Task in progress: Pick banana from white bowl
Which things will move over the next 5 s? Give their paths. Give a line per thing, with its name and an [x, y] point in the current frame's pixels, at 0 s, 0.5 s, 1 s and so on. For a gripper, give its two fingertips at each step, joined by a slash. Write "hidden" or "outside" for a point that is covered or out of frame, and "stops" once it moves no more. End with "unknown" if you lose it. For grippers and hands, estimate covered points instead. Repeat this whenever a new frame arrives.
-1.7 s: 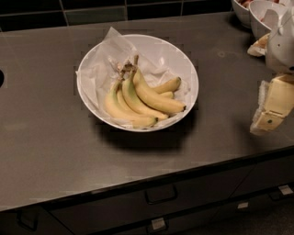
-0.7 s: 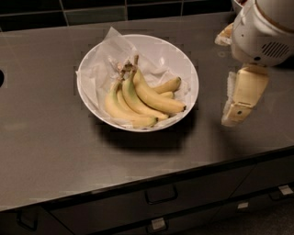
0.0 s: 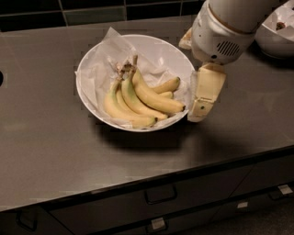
robot gripper: [193, 119]/[181, 45] [185, 119]/[177, 49] [177, 118]/[173, 53] [168, 116]/[168, 57] [158, 112]/[159, 61] [152, 108]/[155, 65] [154, 105]/[159, 67] [155, 103]/[162, 70] [154, 102]/[161, 74] [153, 101]/[159, 78] [150, 102]/[158, 81]

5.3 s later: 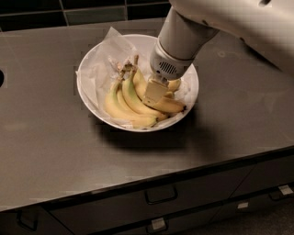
yellow banana: [154, 95] [154, 95] [154, 95] [154, 95] [154, 95] [154, 95] [154, 95] [155, 89] [157, 82] [160, 74] [164, 67]
robot gripper: [148, 104]/[157, 83] [147, 106]/[156, 85] [147, 106]/[156, 88] [148, 108]/[157, 90] [149, 109]/[157, 92] [149, 109]/[156, 94] [149, 109]/[156, 95] [151, 105]/[158, 90] [155, 99]/[161, 84] [159, 92]/[166, 77] [165, 86]/[172, 70]

